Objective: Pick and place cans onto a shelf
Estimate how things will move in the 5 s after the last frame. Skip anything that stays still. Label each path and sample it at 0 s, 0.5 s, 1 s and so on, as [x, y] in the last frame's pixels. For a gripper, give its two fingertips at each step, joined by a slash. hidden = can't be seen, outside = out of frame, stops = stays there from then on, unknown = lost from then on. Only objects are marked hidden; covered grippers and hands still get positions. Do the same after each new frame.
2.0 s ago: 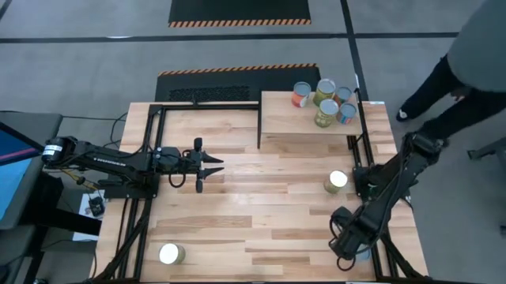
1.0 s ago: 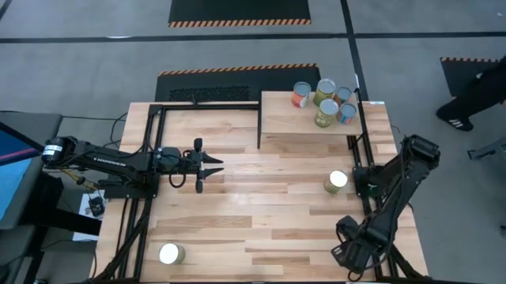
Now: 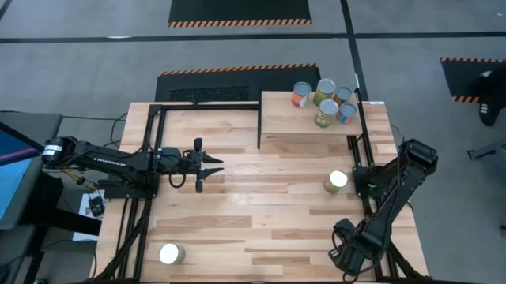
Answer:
robot's right gripper: [349, 255]/[356, 251] [345, 243]/[346, 242] [315, 233]/[315, 232] [298, 190]/[298, 189] [299, 136]/[299, 136] [308, 118]/[308, 117] [312, 118]/[312, 117] [310, 118]/[310, 117] [309, 121]/[308, 118] [305, 116]/[305, 112] [293, 118]/[293, 118]

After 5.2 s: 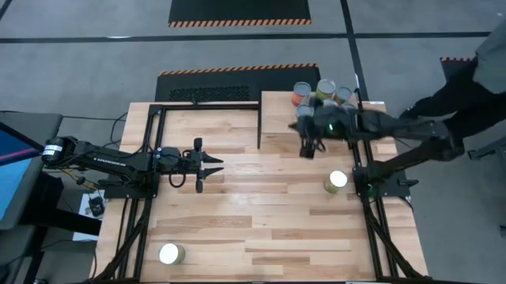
robot's right gripper: [289, 126]/[289, 126] [278, 156]/[278, 155] [267, 167]/[267, 165] [254, 179]/[254, 179] [241, 198]/[241, 198] [292, 196]/[292, 194] [316, 186]/[318, 181] [330, 187]/[337, 177] [330, 184]/[336, 179] [329, 181]/[331, 179] [325, 181]/[325, 180]

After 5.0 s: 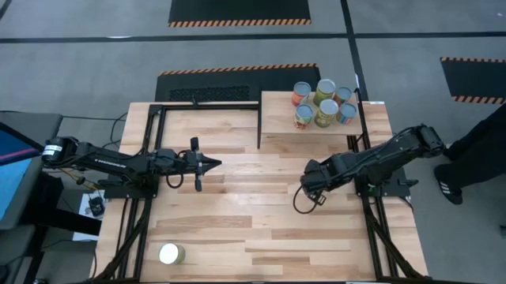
green can: hidden [287, 159] [280, 127] [279, 99] [278, 99] [278, 99] [278, 102] [278, 104] [277, 104] [277, 101] [276, 98]
robot's right gripper: [324, 181]/[324, 181] [296, 166]/[296, 165] [280, 123]/[279, 122] [284, 106]/[284, 106] [282, 104]/[282, 103] [283, 99]/[283, 98] [282, 102]/[281, 100] [280, 101]/[279, 98] [278, 111]/[278, 110] [275, 116]/[275, 116] [274, 108]/[274, 108]

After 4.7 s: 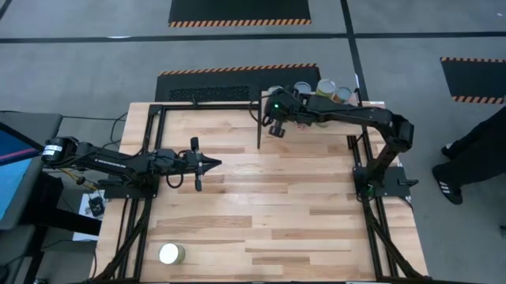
robot's left gripper: [222, 162]/[222, 162] [222, 162]/[222, 162] [222, 162]/[222, 162] [222, 162]/[222, 162] [222, 163]/[222, 163] [223, 174]/[223, 175] [204, 199]/[204, 200] [175, 229]/[173, 235] [175, 235]/[173, 241] [174, 238]/[173, 244] [173, 241]/[172, 247]
robot's right gripper: [273, 111]/[273, 111] [276, 106]/[276, 106] [273, 107]/[273, 107] [274, 103]/[275, 102] [274, 108]/[274, 108] [270, 157]/[270, 157] [275, 198]/[275, 198] stops

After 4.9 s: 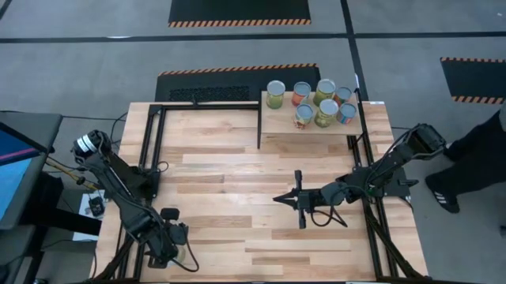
green can: [172, 254] [180, 245] [224, 180] [260, 132] [272, 122] [275, 117] [275, 114] stops
robot's left gripper: [174, 240]/[172, 247] [179, 238]/[179, 238] [214, 181]/[214, 181] [247, 115]/[247, 115] [265, 112]/[265, 112] [270, 104]/[270, 104] [269, 103]/[269, 103] [268, 99]/[271, 102] [270, 97]/[271, 102] [283, 130]/[283, 131] [254, 141]/[254, 142]
robot's right gripper: [273, 200]/[273, 200] [273, 200]/[273, 200] [285, 198]/[285, 198] [286, 198]/[286, 197] [286, 198]/[286, 197] [286, 198]/[286, 198] [286, 198]/[286, 198] [287, 198]/[287, 198] [286, 199]/[286, 199] [293, 187]/[293, 187] [306, 170]/[306, 170]

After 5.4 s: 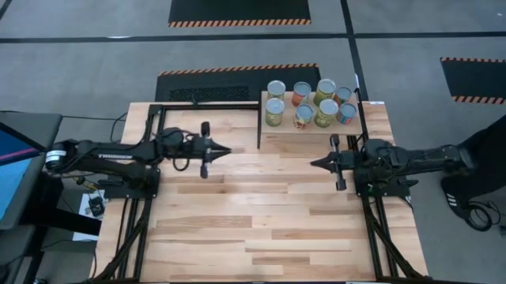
robot's left gripper: [232, 149]/[232, 151] [213, 152]/[213, 154] [200, 153]/[200, 153] [194, 151]/[194, 151] stops
robot's right gripper: [311, 164]/[311, 164] [313, 162]/[313, 162] [320, 154]/[320, 154] [317, 151]/[317, 151] stops

